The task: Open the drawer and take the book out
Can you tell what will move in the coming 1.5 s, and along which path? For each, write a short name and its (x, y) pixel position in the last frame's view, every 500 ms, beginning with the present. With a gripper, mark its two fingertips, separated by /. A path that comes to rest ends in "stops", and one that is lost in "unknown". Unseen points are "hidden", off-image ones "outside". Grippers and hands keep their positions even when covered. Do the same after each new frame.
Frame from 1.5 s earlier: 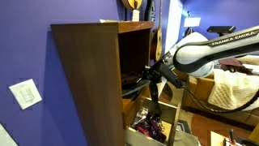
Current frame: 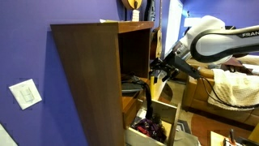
gripper: (162, 81)/(150, 75) (176, 77)/(162, 77) (175, 70)/(163, 74) (174, 69)/(163, 73)

